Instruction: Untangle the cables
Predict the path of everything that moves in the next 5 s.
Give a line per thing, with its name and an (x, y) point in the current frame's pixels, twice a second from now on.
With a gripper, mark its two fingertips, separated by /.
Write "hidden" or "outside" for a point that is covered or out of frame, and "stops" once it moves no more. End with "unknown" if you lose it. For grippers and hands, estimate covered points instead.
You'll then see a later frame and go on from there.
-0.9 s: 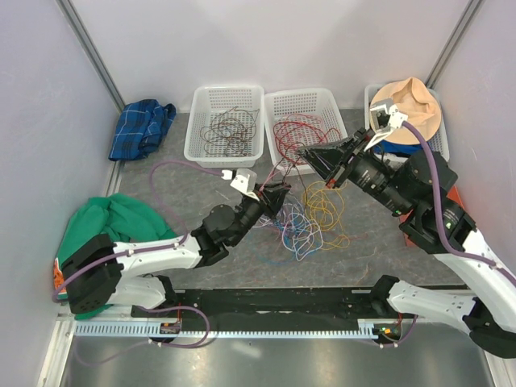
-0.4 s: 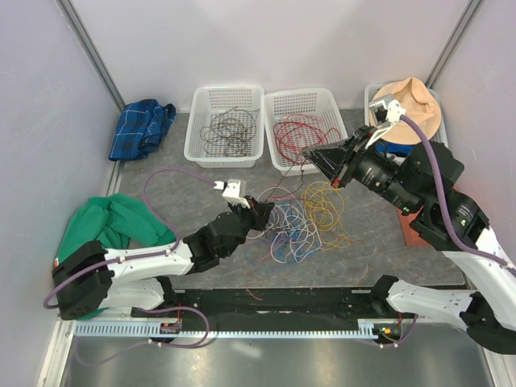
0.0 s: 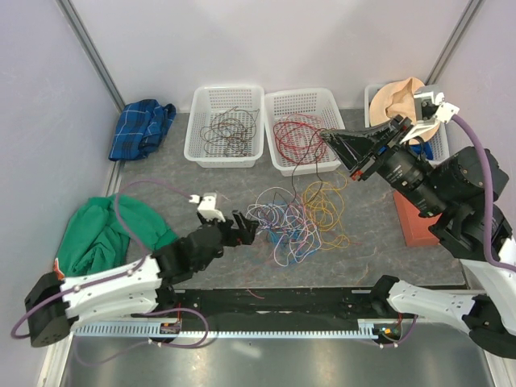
dark brown cable: (305, 178) (297, 181) (289, 179) (282, 177) (260, 174) (256, 166) (249, 157) (249, 144) (243, 129) (239, 115) (237, 100)
robot's left gripper: (233, 220)/(257, 221) (243, 185)/(265, 199) (270, 166)/(293, 182) (272, 159)/(272, 159) (255, 103)/(255, 103) (258, 95)/(258, 95) (251, 82)/(251, 82) (217, 39)/(217, 39) (206, 21)/(206, 21) (227, 63)/(227, 63) (233, 48)/(233, 48)
robot's right gripper: (323, 130)/(323, 130) (311, 138)/(311, 138) (302, 149)/(302, 149) (305, 161)/(318, 152) (298, 190)/(317, 179) (269, 204)/(286, 192) (256, 209)/(259, 206) (277, 232)/(277, 232) (274, 227)/(295, 220) (288, 208)/(314, 202) (285, 213)/(310, 205)

